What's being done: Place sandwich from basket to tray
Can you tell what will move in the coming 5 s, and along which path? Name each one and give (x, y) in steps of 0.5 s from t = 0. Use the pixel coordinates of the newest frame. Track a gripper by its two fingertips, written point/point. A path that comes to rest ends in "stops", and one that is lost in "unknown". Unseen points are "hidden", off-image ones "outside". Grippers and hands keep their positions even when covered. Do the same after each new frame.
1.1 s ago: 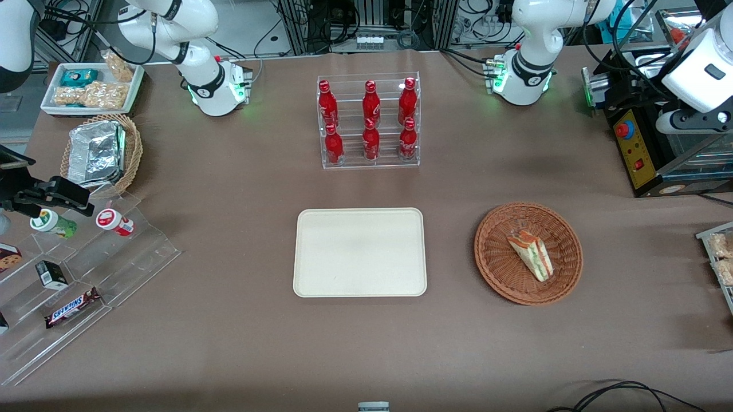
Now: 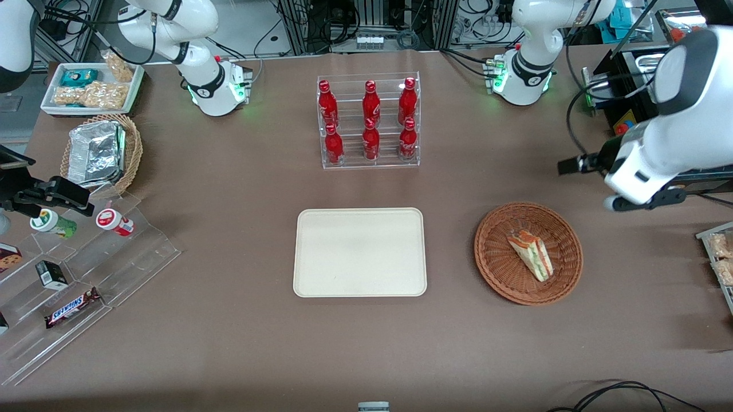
wrapped triangular sandwich: (531, 255) (531, 255) (531, 255) (531, 255) (535, 251) (539, 246) (543, 241) hidden (397, 233) (377, 243) (357, 253)
gripper: (561, 170)/(601, 164) (545, 211)/(578, 196) (532, 233)/(561, 216) (527, 252)/(553, 233) (519, 260)/(545, 241) (523, 256)/(537, 245) (541, 235)/(545, 231) (451, 206)/(455, 205) (393, 220)/(398, 220) (363, 233)/(367, 233) (345, 246)/(356, 245)

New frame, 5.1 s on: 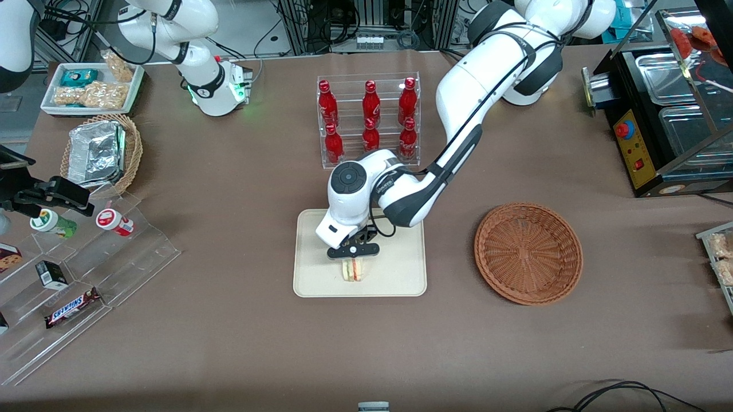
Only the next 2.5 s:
gripper: (344, 247)/(357, 245) (351, 234)/(384, 228) (440, 175)/(484, 169) (543, 145)/(590, 138) (574, 138)/(621, 132) (602, 124)/(652, 119)

